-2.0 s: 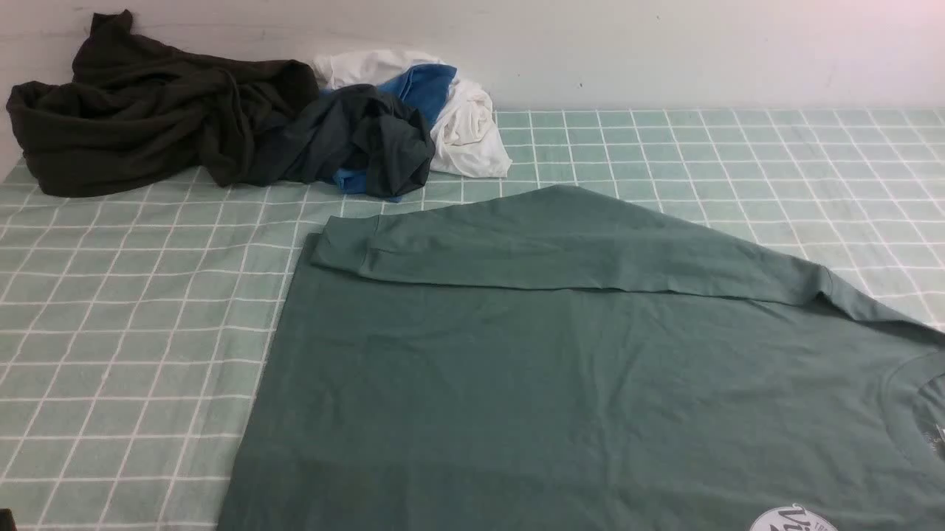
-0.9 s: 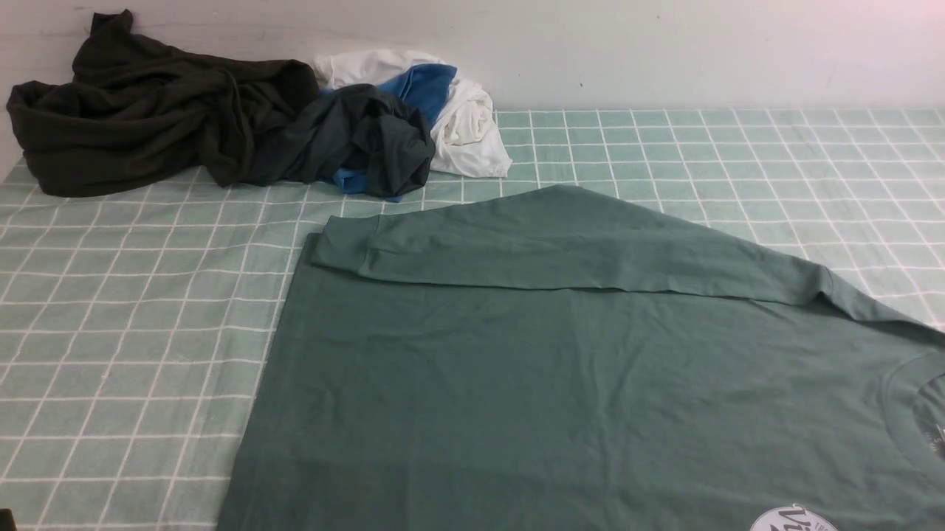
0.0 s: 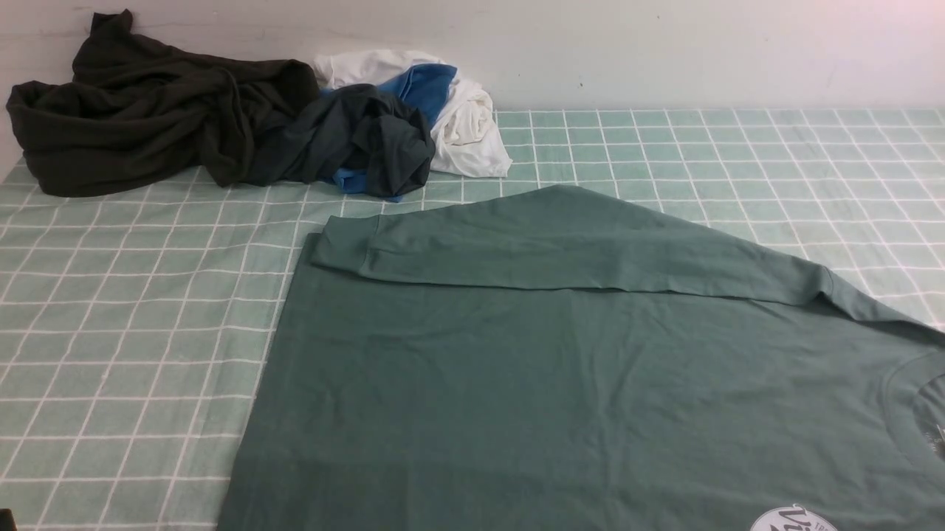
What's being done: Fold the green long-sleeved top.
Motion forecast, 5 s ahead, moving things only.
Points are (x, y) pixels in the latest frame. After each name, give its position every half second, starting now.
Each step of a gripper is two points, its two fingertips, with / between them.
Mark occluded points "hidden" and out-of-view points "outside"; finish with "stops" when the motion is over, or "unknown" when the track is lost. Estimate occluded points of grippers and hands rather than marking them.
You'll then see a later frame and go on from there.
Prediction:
robot's left gripper: outside (67, 508)/(67, 508) (70, 497)/(70, 497) (66, 452)/(66, 452) outside outside outside (260, 487)/(260, 487) (321, 353)/(321, 354) (322, 308)/(334, 321) (301, 230)/(347, 243)
robot's right gripper: outside outside outside outside (912, 517)/(912, 517) outside outside outside outside outside outside

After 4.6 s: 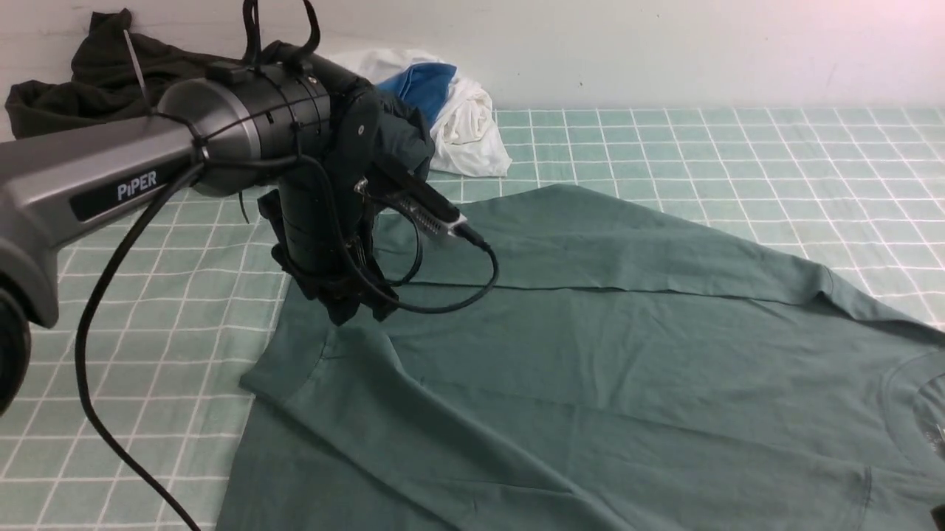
robot's left gripper: (318, 295)/(339, 316) (306, 231)/(351, 241) (324, 248)/(356, 254) (315, 239)/(355, 245) (327, 243)/(344, 245) (351, 225)/(353, 225) (296, 273)/(302, 274) (223, 471)/(271, 482) outside outside outside
robot's right gripper: outside (944, 394)/outside (925, 406)/outside (925, 410)/outside (925, 410)/outside (938, 424)/outside (933, 425)/outside (943, 483)/outside outside stops

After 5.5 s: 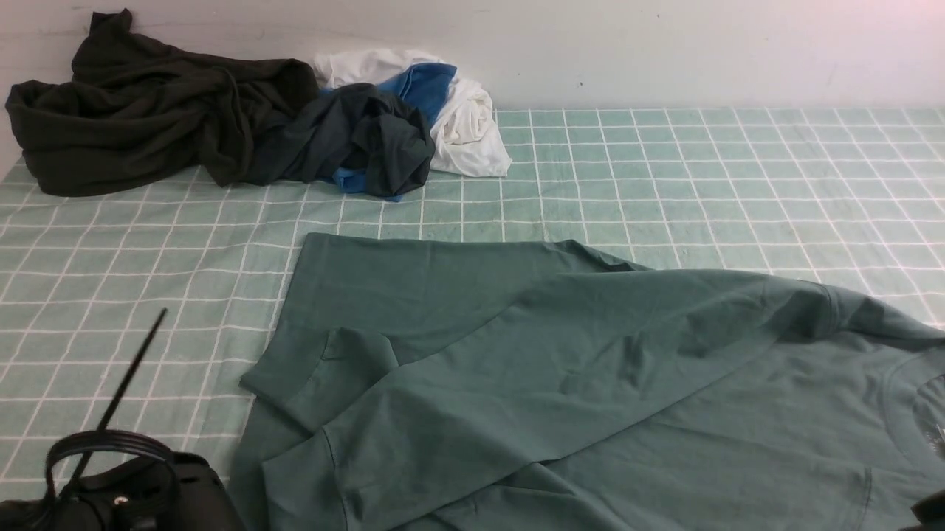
green long-sleeved top: (579, 398) (579, 398) (579, 398) (579, 398) (579, 398) (579, 398) (579, 398) (579, 398) (572, 394) (548, 363) (569, 317)
robot's left gripper: outside outside outside outside outside outside outside outside outside (222, 340)/(224, 342) (287, 204)/(289, 206)
robot's right gripper: outside/(931, 524) outside/(930, 524) outside/(930, 524) outside/(929, 524) outside/(929, 528) outside outside outside outside (831, 329)/(831, 327) (739, 232)/(743, 227)

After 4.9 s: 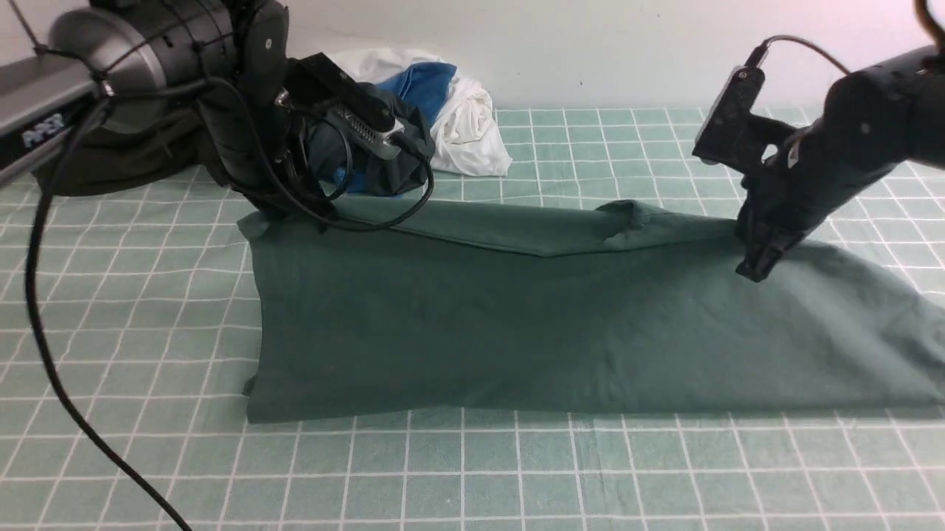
green long-sleeved top: (567, 314) (576, 327) (576, 324) (570, 320) (570, 320) (575, 314) (584, 305) (594, 295) (510, 322) (499, 331) (499, 330)
robot's left gripper: (276, 204)/(278, 206) (274, 179)/(302, 198) (261, 181)/(278, 191) (295, 368)/(295, 368) (276, 413)/(276, 413) (277, 414)/(277, 414) (262, 331)/(262, 331) (101, 184)/(101, 184) (69, 300)/(69, 301) (35, 419)/(35, 419) outside
robot's right gripper: (751, 236)/(753, 233) (704, 218)/(739, 199) (600, 258)/(629, 252) (815, 213)/(849, 208) outside (917, 368)/outside outside (787, 107)/(793, 105) (386, 264)/(396, 261) (434, 257)/(466, 241) (691, 186)/(724, 166)

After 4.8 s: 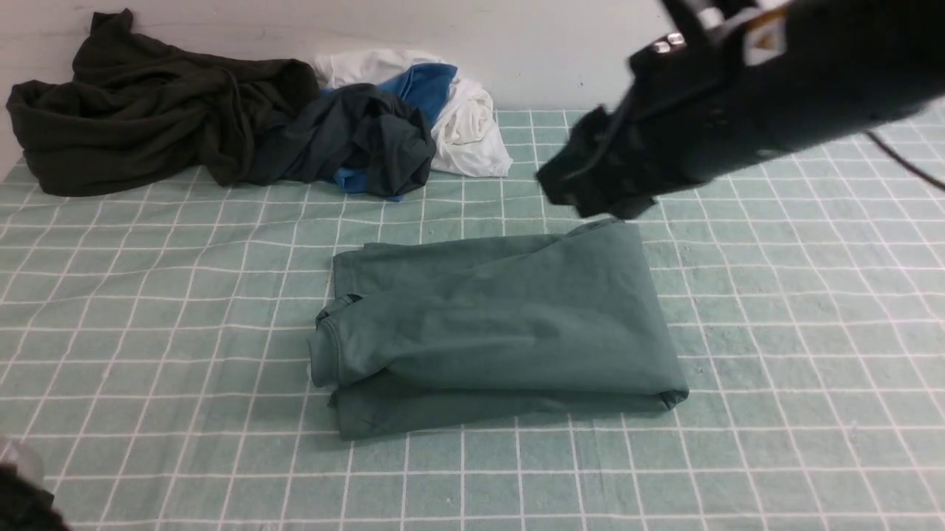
robot's left gripper: (29, 508)/(29, 508) outside outside outside outside outside outside outside (51, 446)/(51, 446) outside outside
robot's right gripper: (554, 182)/(589, 160) (876, 248)/(885, 240) (930, 345)/(930, 345) (914, 343)/(914, 343) outside outside stops

